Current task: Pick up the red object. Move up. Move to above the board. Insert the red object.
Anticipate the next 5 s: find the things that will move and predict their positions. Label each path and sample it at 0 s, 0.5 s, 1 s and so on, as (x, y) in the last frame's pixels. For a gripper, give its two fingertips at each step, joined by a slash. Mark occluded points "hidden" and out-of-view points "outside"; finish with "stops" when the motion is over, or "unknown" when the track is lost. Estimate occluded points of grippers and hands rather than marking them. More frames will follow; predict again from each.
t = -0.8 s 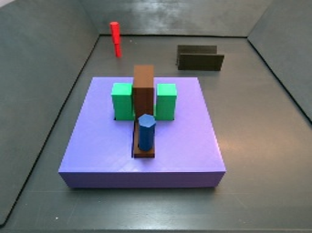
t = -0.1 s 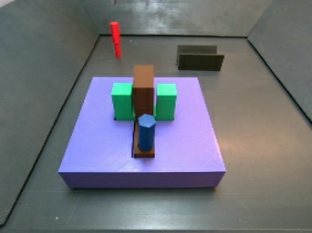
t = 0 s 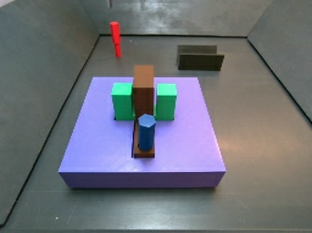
red cylindrical peg: (116, 39) (116, 39) (116, 39) (117, 38) (118, 38) (118, 38) (119, 37) (117, 24) hidden hidden hidden
gripper: (141, 8)/(111, 7) (130, 18)/(100, 16) (130, 27)/(101, 25) (130, 34)/(102, 32) (124, 31)/(111, 30) (124, 34)/(112, 33) (125, 35)/(112, 34) (123, 20)/(109, 20) outside outside outside

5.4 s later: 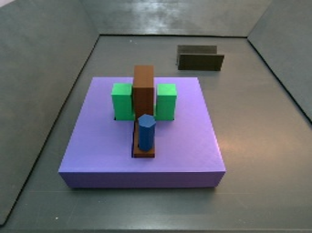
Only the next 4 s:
red cylindrical peg: hidden hidden (155, 9) (159, 29) (159, 44) (152, 52) (145, 59) (145, 67) (145, 72)
gripper: outside outside outside (170, 22)/(147, 20) (172, 34)/(150, 33) (160, 48)/(139, 47) (156, 51)/(135, 49) (154, 58)/(134, 56) (155, 65)/(136, 63)

